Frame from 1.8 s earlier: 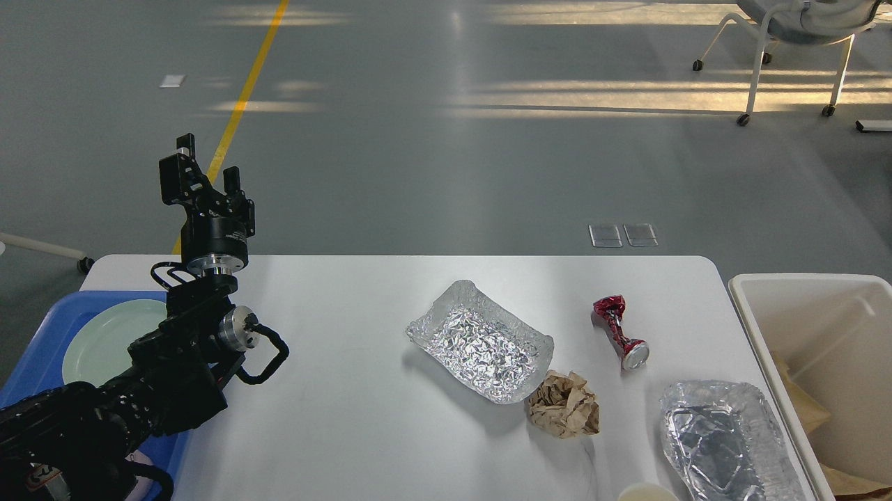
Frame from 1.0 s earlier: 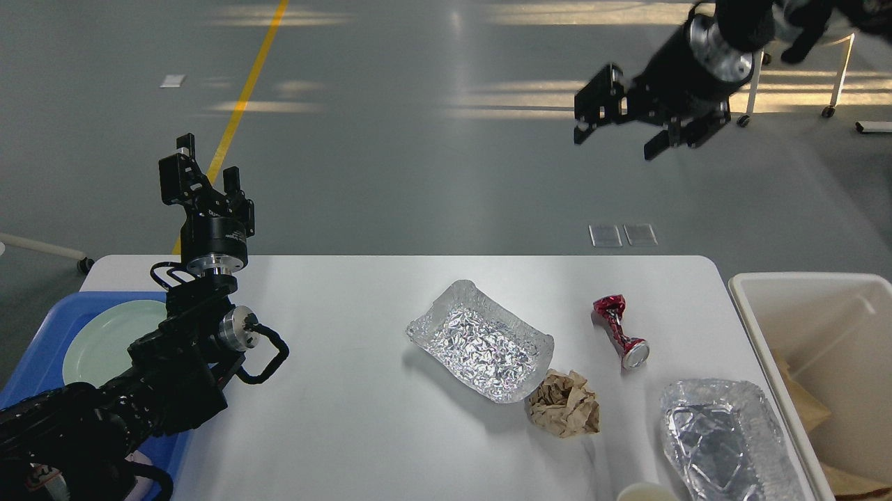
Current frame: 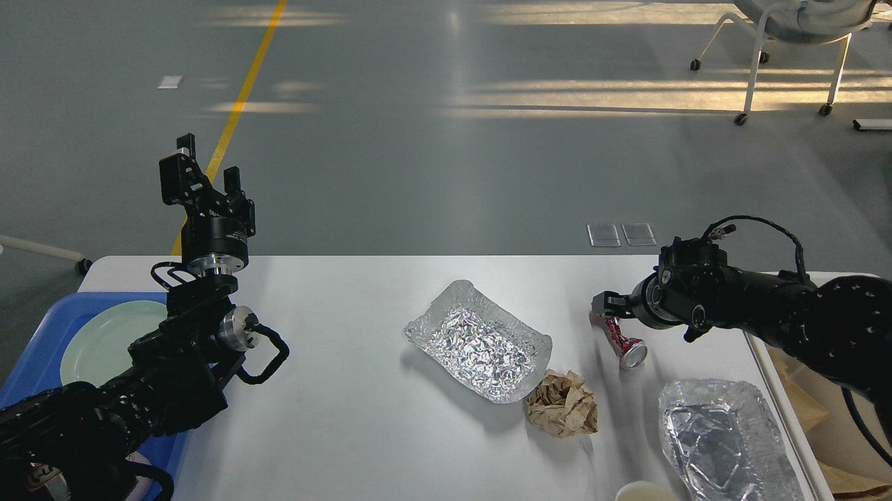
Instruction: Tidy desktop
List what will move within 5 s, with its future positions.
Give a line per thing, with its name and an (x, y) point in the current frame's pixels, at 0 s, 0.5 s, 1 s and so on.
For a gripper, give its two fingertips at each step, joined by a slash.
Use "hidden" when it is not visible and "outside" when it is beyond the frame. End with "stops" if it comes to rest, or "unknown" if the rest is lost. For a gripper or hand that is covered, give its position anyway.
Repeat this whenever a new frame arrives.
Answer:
crushed red can: (617, 333) (619, 333) (619, 333) (623, 331) (627, 314) (636, 213) (613, 105) (580, 141) (668, 202) (841, 288) (861, 352)
robot's right gripper: (608, 309)/(661, 316) (612, 331)/(659, 337) (617, 338)/(656, 343) (629, 343)/(655, 346) (635, 339)/(640, 340) (644, 229)/(653, 231) (628, 110)/(638, 112) (592, 182)/(602, 183) (680, 225)/(691, 227) (844, 301)/(861, 302) (873, 334)/outside

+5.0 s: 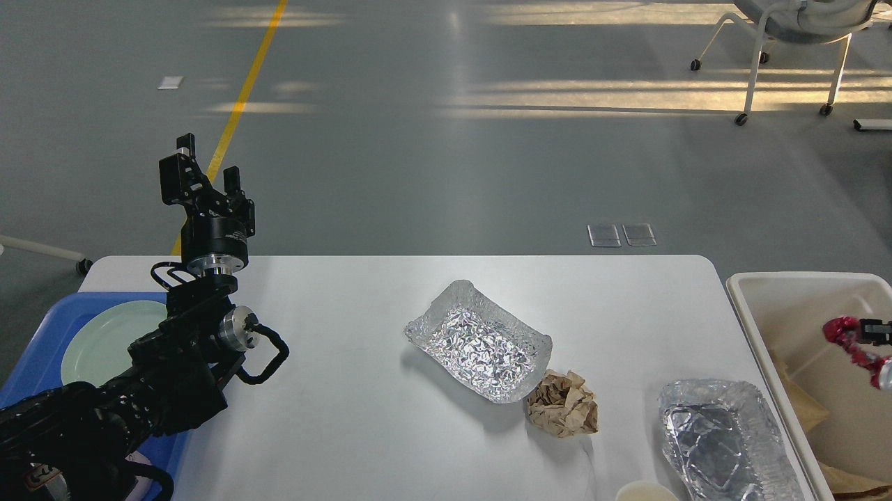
smooth foil tray: (728, 445) (728, 445) (728, 445) (728, 445) (728, 445) (728, 445) (728, 445) (728, 445) (728, 444) (736, 423) (733, 314)
robot's right gripper: (873, 334)/outside (809, 312)/(879, 314) (651, 265)/(718, 275) (586, 315)/(665, 315) (585, 322)/(664, 321) (650, 345)/(718, 352) (666, 415)/(729, 419) (634, 434)/(687, 433) (662, 427)/(662, 427) (678, 394)/(678, 394) (678, 262)/(678, 262)

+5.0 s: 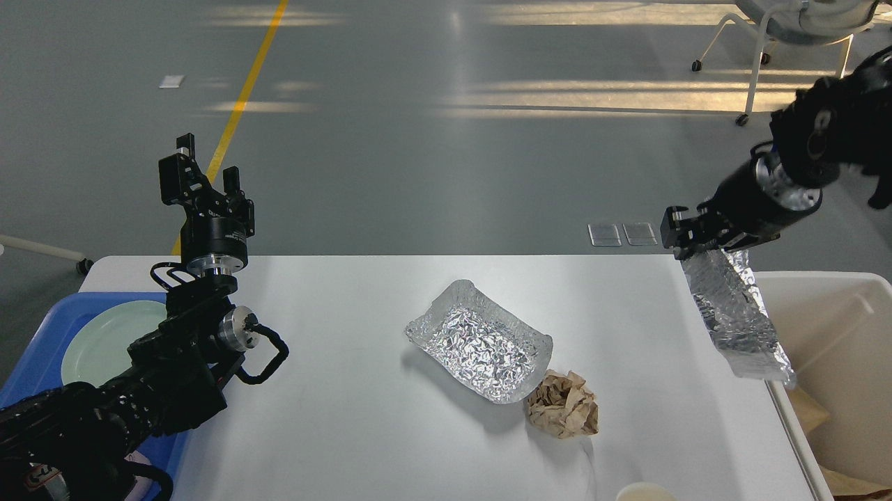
smooth foil tray: (733, 306) (707, 183) (694, 164) (781, 319) (829, 384) (829, 436) (828, 444) stops
robot's right gripper: (677, 254)/(677, 254) (624, 116)/(624, 116) (607, 103)/(607, 103) (724, 265)/(724, 265) (794, 304)/(855, 299) (774, 305)/(836, 301) (693, 297)/(753, 302) (626, 306)/(692, 311) (600, 288)/(670, 294) (645, 380)/(707, 367) (660, 466)/(712, 445)

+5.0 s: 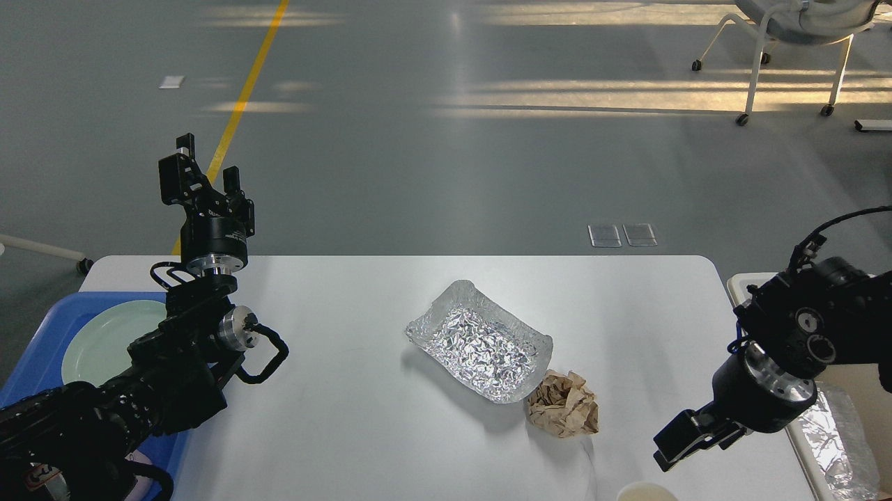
white paper cup: (643, 497) (643, 497) (660, 495) (672, 486) (663, 432) (632, 310) (597, 174) (694, 199) (811, 245) (833, 295) (792, 359)
robot's right gripper: (659, 463)/(712, 443) outside/(720, 483) outside/(694, 498) (690, 490)/(690, 490) (680, 437)/(680, 437) (646, 306)/(646, 306) (611, 174)/(611, 174) (712, 203)/(712, 203) (827, 249)/(827, 249) (856, 274)/outside (856, 275)/outside

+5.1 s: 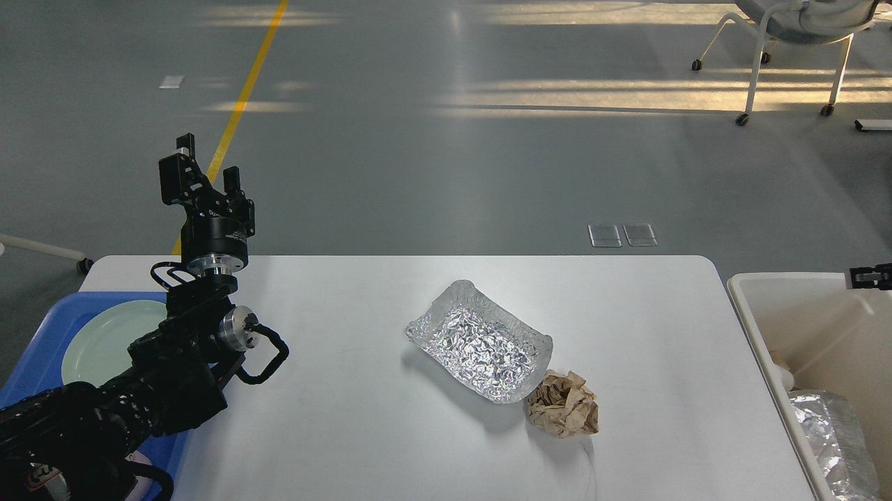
crumpled brown paper ball: (562, 405) (562, 405) (562, 405) (562, 405) (562, 405) (562, 405) (562, 405) (562, 405) (558, 404) (564, 397) (628, 348)
robot's right gripper: (856, 275)/outside (778, 221)/(848, 222) (642, 164)/(710, 179) (574, 109)/(640, 140) (569, 144)/(635, 174) (562, 277)/(621, 301) (551, 357)/(605, 374) (570, 405)/(616, 412) (566, 414)/(580, 417) (575, 403)/(575, 403) (628, 335)/(628, 335)

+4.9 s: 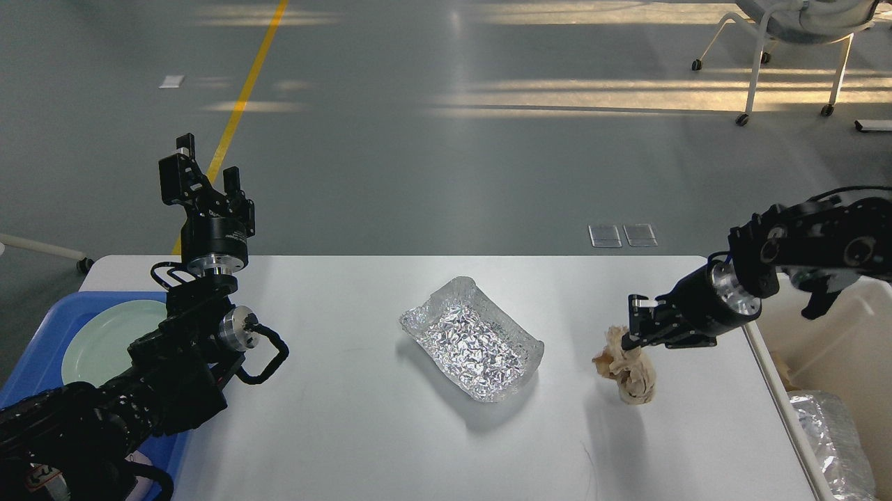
crumpled brown paper ball: (626, 366) (651, 197) (612, 41) (667, 159) (723, 280) (817, 326) hidden hidden hidden hidden hidden
robot's right gripper: (623, 345)/(623, 345) (660, 191)/(660, 191) outside (687, 85)/(687, 85) (747, 268)/(747, 268) (860, 303)/(864, 304) (848, 327)/outside (816, 276)/(884, 285) (752, 173)/(818, 195) outside (668, 4)/(721, 55)

